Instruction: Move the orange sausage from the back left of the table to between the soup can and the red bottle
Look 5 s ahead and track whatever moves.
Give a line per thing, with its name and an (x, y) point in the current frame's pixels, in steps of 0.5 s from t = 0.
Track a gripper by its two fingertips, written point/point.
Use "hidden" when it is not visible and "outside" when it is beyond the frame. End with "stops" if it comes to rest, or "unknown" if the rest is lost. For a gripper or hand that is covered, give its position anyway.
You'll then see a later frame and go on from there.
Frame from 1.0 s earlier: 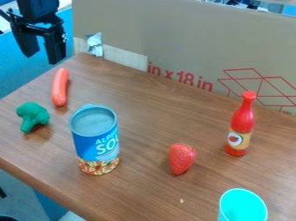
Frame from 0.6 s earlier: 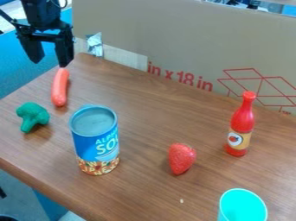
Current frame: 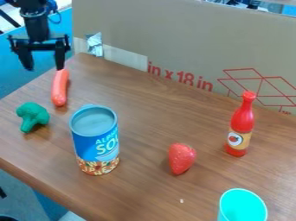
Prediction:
orange sausage: (60, 87) (60, 87) (60, 87) (59, 88) (57, 88) (83, 66) (124, 75) (139, 101) (145, 110) (144, 117) (141, 118)
black robot gripper: (30, 70)/(60, 69) (33, 78)/(63, 76) (41, 92)/(68, 89) (45, 95)/(69, 94) (48, 91)/(67, 92) (76, 67)/(94, 71) (120, 74)/(137, 80) (137, 98)/(153, 107) (143, 107)/(160, 115) (141, 113)/(158, 122) (137, 114)/(157, 126)

